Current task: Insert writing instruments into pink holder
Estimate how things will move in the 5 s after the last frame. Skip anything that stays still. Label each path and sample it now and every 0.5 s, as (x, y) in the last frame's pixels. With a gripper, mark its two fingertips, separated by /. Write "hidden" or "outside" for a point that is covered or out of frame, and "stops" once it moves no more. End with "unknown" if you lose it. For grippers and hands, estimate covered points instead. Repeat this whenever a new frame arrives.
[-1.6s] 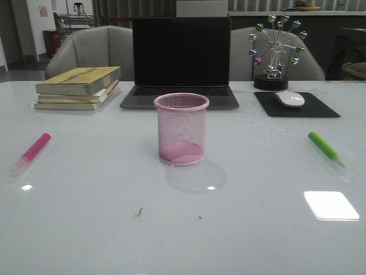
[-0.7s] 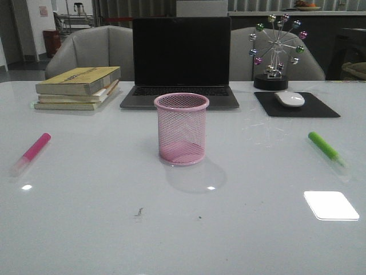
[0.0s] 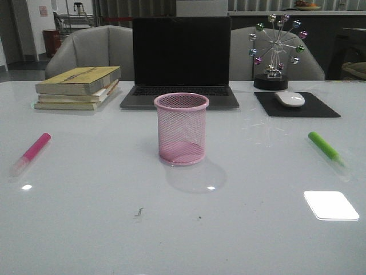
robot's right gripper: outside outside outside outside outside outside outside outside outside (345, 102)/outside (337, 139)/outside

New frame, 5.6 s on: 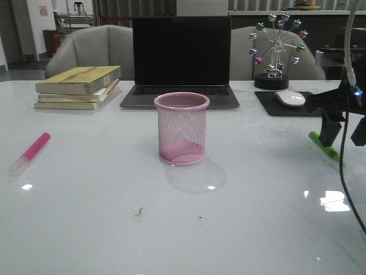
green highlighter pen: (328, 151) (329, 150) (330, 147) (312, 128) (252, 81) (192, 33) (166, 48) (169, 66) (173, 82) (177, 109) (178, 119)
robot's right gripper: (333, 147)/(363, 147) (333, 161)/(359, 162) (337, 162)/(355, 163) (315, 135)/(332, 135) (261, 55)/(276, 55) (185, 9)/(200, 10) (158, 57)/(173, 56) (168, 79)/(182, 78) (166, 86)/(185, 83) (191, 44)/(212, 41) outside

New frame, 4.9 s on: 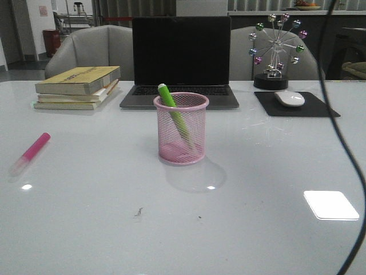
robot's left gripper: outside outside outside outside outside outside outside outside/(19, 9) (23, 85)/(49, 81) (27, 125)/(52, 121) (24, 131)/(49, 128)

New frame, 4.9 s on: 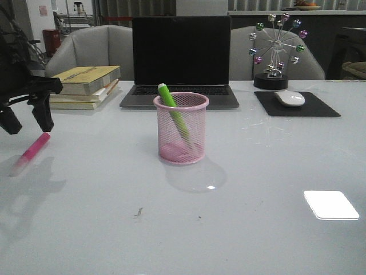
pink highlighter pen: (31, 153) (31, 153) (27, 153) (41, 134) (71, 95) (134, 24) (169, 2) (176, 0) hidden hidden hidden
robot's left gripper: (24, 131)/(49, 128) (23, 151)/(49, 148) (27, 153)/(44, 151) (29, 154)/(41, 153) (77, 89)/(86, 86) (142, 10)/(150, 7) outside outside outside outside outside

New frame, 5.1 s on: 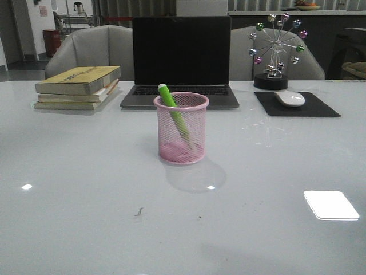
pink highlighter pen: hidden hidden hidden (155, 8) (174, 28) (188, 43) (185, 56) (185, 58) (187, 87) (188, 118) (188, 119)
robot's left gripper: outside outside outside outside (182, 17)/(193, 17) (189, 35)/(200, 35) (186, 49)/(198, 49) (185, 50)/(199, 51) (184, 48)/(203, 48) outside outside

